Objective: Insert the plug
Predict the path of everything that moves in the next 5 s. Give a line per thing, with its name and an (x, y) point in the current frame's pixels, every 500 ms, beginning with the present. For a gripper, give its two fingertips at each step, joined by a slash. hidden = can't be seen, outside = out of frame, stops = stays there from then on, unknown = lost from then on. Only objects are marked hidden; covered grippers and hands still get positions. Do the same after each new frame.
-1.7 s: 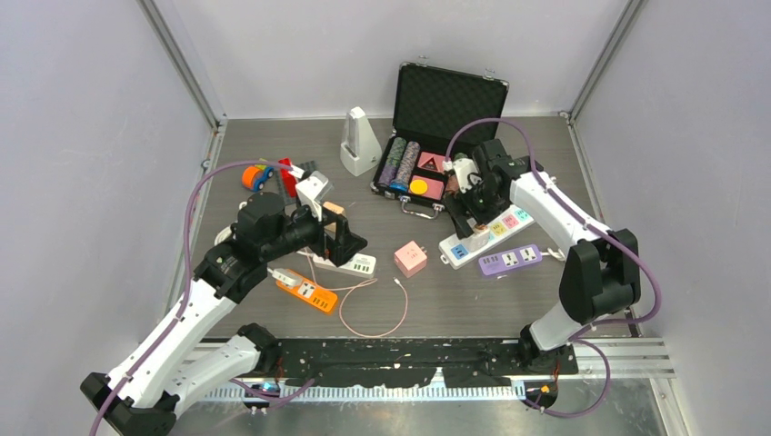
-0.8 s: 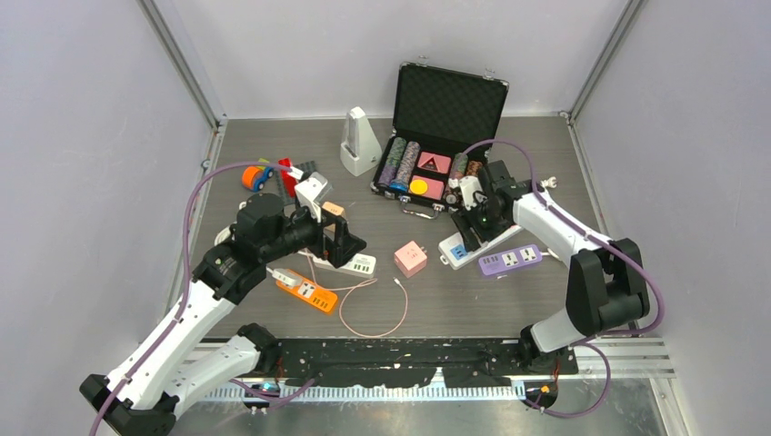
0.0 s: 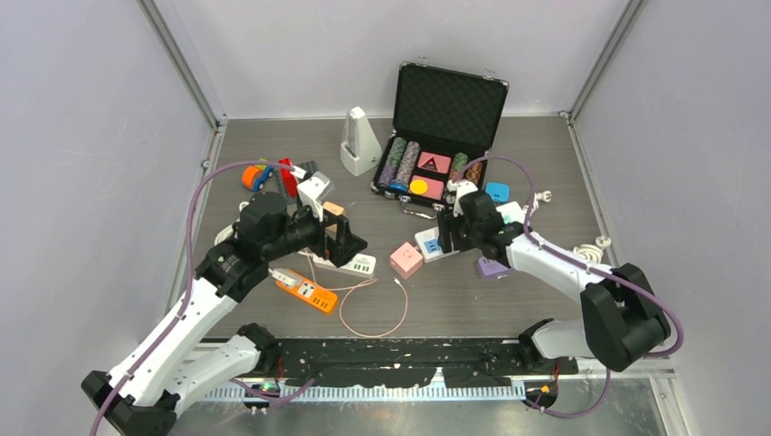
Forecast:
tan cube plug: (331, 216) (331, 216) (331, 216) (331, 216) (331, 216) (331, 217) (331, 217) (355, 214) (383, 217) (391, 223) (390, 221)
robot's left gripper: (340, 221)/(366, 243) (341, 222)/(367, 242) (335, 219)/(364, 238) (317, 213)/(351, 225) (320, 215)/(353, 220) (316, 207)/(342, 210) (320, 212)/(338, 215) (333, 210)/(351, 217) (370, 212)/(381, 231) (384, 219)/(391, 243) (374, 201)/(395, 240)
robot's right gripper: (439, 243)/(460, 237) (431, 242)/(453, 238) (425, 242)/(459, 237) (436, 187)/(473, 185) (454, 184)/(488, 185) (452, 196)/(482, 197) (450, 196)/(480, 198) (437, 199)/(467, 199) (408, 213)/(432, 207) (384, 231)/(402, 222) (383, 224)/(397, 218)

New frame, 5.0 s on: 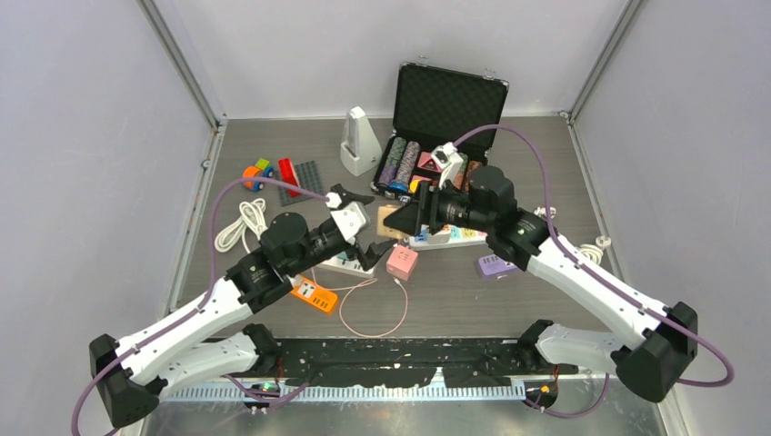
tan cube plug: (390, 220) (388, 206) (387, 198) (387, 220) (387, 230) (402, 223) (482, 213) (477, 219) stops
robot's left gripper: (374, 201)/(397, 238) (384, 191)/(411, 223) (388, 197)/(407, 214) (387, 211)/(403, 234) (386, 222)/(399, 247) (370, 207)/(395, 243) (326, 211)/(360, 235) (322, 215)/(356, 239) (315, 214)/(350, 235) stops
robot's right gripper: (385, 221)/(399, 215) (388, 197)/(399, 196) (385, 195)/(396, 195) (380, 208)/(397, 199) (381, 238)/(394, 226) (399, 224)/(416, 216) (475, 215)/(500, 213) (467, 221)/(490, 218) (464, 223)/(487, 219) (467, 219)/(490, 215) (464, 225)/(487, 221)

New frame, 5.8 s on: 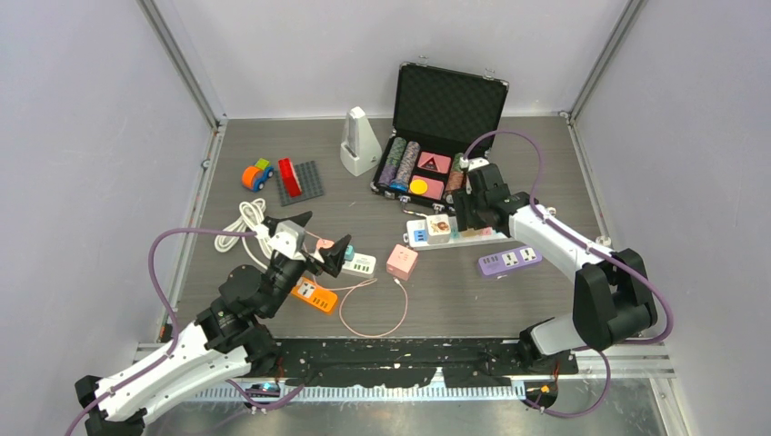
robot's left gripper: (314, 214)/(350, 234) (315, 214)/(351, 234) (315, 214)/(351, 234) (315, 214)/(351, 234) (316, 214)/(352, 234) (314, 214)/(350, 234) (314, 215)/(350, 235) (334, 218)/(368, 239) (321, 214)/(357, 232) (316, 215)/(352, 233) (318, 217)/(353, 237)
robot's right gripper: (462, 223)/(485, 218) (463, 226)/(485, 220) (463, 224)/(486, 221) (461, 225)/(484, 222) (459, 228)/(481, 229) (453, 228)/(476, 232) (480, 188)/(511, 199) (429, 218)/(458, 218) (395, 270)/(422, 251) (391, 271)/(404, 253) (387, 262)/(401, 246)

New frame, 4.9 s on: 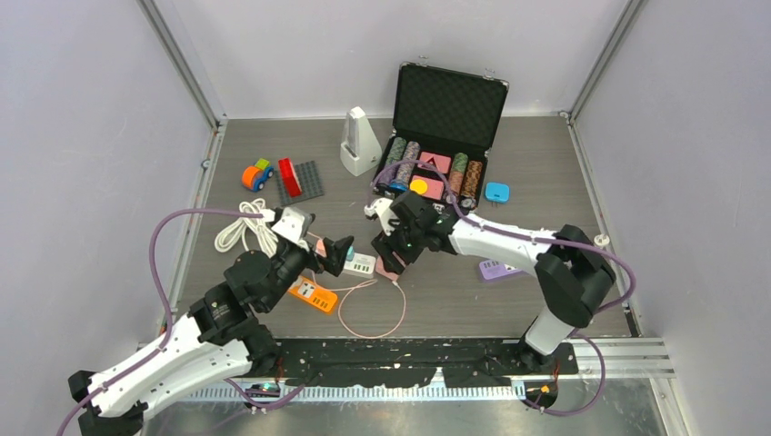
pink cube plug: (390, 264) (391, 231) (390, 224) (391, 227) (393, 222) (393, 212) (400, 216) (405, 220) (481, 208) (506, 239) (501, 236)
robot's left gripper: (317, 217)/(353, 235) (326, 210)/(358, 241) (365, 215)/(386, 259) (382, 205)/(403, 247) (387, 212)/(400, 240) (382, 204)/(399, 228) (390, 210)/(405, 233) (392, 213)/(406, 237) (362, 199)/(392, 232) (357, 206)/(386, 238) (353, 209)/(383, 241)
robot's right gripper: (388, 267)/(401, 250) (394, 225)/(407, 213) (396, 225)/(396, 217) (399, 228)/(395, 224) (400, 226)/(396, 224) (412, 211)/(431, 202) (393, 221)/(420, 205) (393, 223)/(412, 213) (469, 203)/(494, 203) (495, 235)/(520, 239) (490, 231)/(514, 234)

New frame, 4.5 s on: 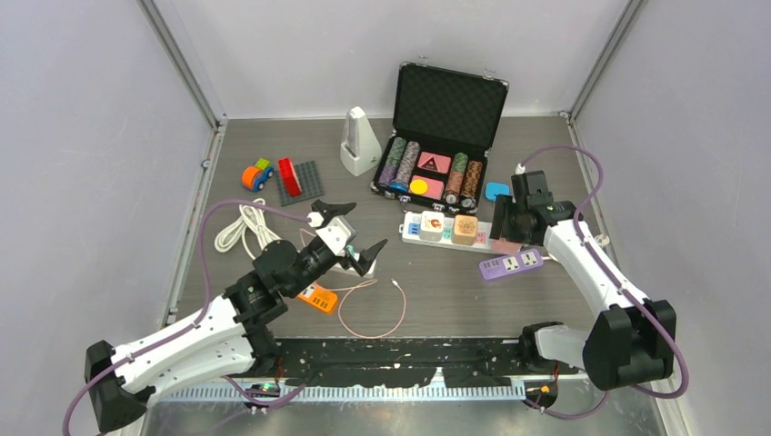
robot's left gripper: (357, 206)/(386, 238) (353, 209)/(383, 241) (353, 211)/(382, 243) (353, 211)/(382, 244) (352, 211)/(381, 244) (349, 210)/(379, 241) (334, 206)/(369, 229) stops
robot's right gripper: (495, 236)/(519, 239) (490, 230)/(514, 233) (488, 228)/(512, 230) (488, 232)/(512, 233) (487, 232)/(510, 235) (492, 228)/(522, 235) (507, 200)/(533, 209) (485, 189)/(511, 196) (484, 191)/(508, 195) (488, 191)/(505, 193) (490, 184)/(520, 189)

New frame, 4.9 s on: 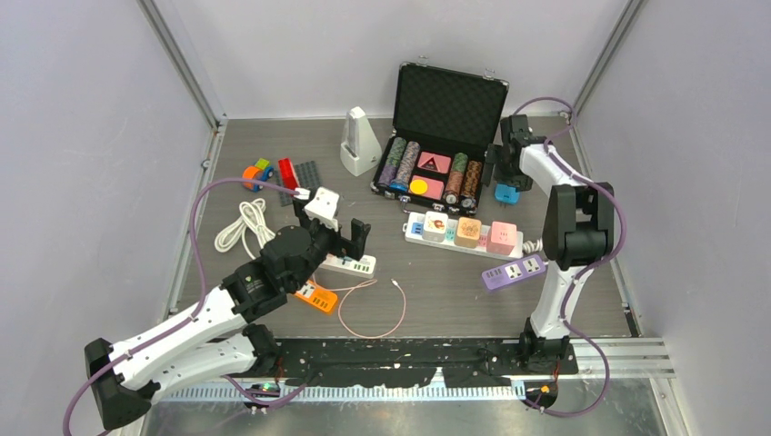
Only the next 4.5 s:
blue square plug: (507, 193) (507, 193) (507, 193) (498, 193) (450, 195) (416, 205) (408, 207) (404, 209) (410, 223) (416, 230)
robot's left gripper: (331, 208)/(368, 224) (331, 208)/(367, 224) (330, 208)/(367, 223) (334, 209)/(370, 225) (363, 209)/(396, 224) (385, 210)/(411, 224) (396, 214)/(410, 221) (401, 214)/(404, 215) (410, 224)/(412, 226) (419, 238)/(420, 240)
robot's right gripper: (489, 185)/(517, 190) (494, 189)/(525, 197) (498, 191)/(519, 197) (496, 183)/(518, 193) (435, 186)/(455, 196) (406, 197)/(423, 206) (400, 199)/(416, 209) (395, 206)/(412, 215) (407, 210)/(434, 213) (422, 232)/(453, 231)

